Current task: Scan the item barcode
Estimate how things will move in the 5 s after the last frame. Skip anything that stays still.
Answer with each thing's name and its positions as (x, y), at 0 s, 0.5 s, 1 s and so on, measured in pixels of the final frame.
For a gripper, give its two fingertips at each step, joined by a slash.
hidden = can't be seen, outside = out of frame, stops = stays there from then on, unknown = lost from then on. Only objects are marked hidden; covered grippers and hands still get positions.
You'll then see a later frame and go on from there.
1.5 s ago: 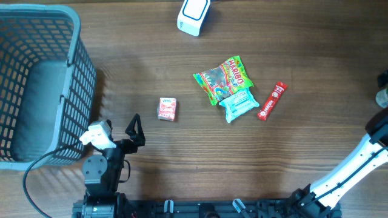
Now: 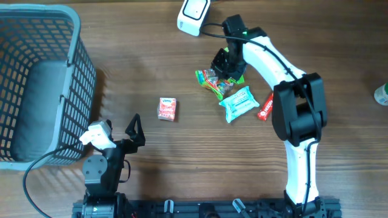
green Haribo candy bag: (221, 78) (208, 52) (195, 27) (212, 12) (206, 42) (250, 62) (308, 76) (354, 88) (356, 87) stops
light blue wipes packet: (239, 104) (239, 104) (239, 104) (239, 104) (239, 104) (239, 104) (239, 104) (239, 104) (239, 104) (223, 99) (197, 89)
robot's right gripper: (217, 75)/(217, 76) (187, 62)/(187, 62) (190, 30)/(190, 30) outside (199, 23)/(225, 21) (202, 50)/(217, 45) (299, 28)/(299, 28) (337, 52)/(362, 71) (222, 71)/(237, 84) (235, 95)/(244, 103) (202, 88)/(203, 88)

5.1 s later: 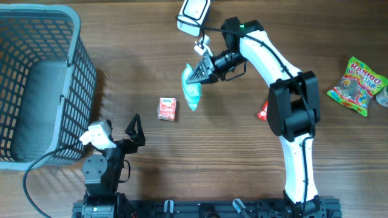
light blue wipes packet: (192, 87) (188, 41) hidden (223, 8) (309, 57) (332, 67) stops
red Nescafe stick sachet: (272, 101) (272, 101) (272, 101) (272, 101) (272, 101) (272, 101) (260, 97) (227, 74) (178, 63) (157, 38) (176, 13)
robot's right gripper: (187, 80)/(188, 81) (174, 56)/(175, 56) outside (198, 24)/(199, 23) (333, 56)/(349, 63) (258, 87)/(273, 94) (278, 101)/(278, 101) (218, 67)/(218, 67) (163, 80)/(163, 79) (162, 38)/(162, 38) outside

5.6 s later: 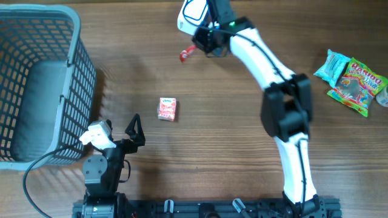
red Nescafe stick sachet: (194, 48) (337, 94) (386, 131) stops
small pink tissue pack: (167, 109) (167, 109) (167, 109) (167, 109) (167, 109) (165, 108) (192, 76) (183, 15) (184, 7) (183, 5) (192, 4)
robot's right gripper: (194, 42)/(194, 42) (342, 86)/(343, 86) outside (196, 61)/(217, 64) (156, 104)/(169, 86) (165, 99)/(165, 99) (201, 76)/(202, 77) (190, 16)/(191, 16) outside outside outside

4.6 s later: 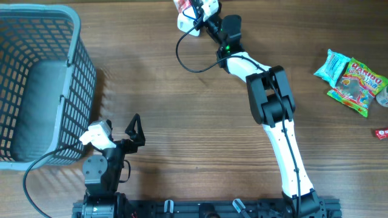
small pink tissue pack: (183, 4) (192, 4) hidden hidden (323, 98) stops
robot's right gripper: outside outside outside (363, 52)/(365, 53) (345, 35)/(381, 48) (358, 61)/outside (349, 63)/outside (309, 110)/(366, 100) (289, 106)/(326, 103) (281, 111)/(314, 110) (282, 111)/(315, 110)

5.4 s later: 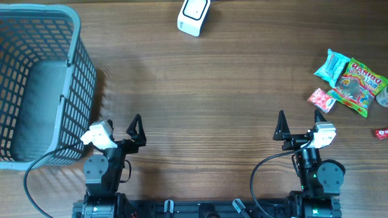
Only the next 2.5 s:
robot's left gripper: (112, 120)/(138, 116) (108, 121)/(134, 115) (102, 119)/(129, 113) stops

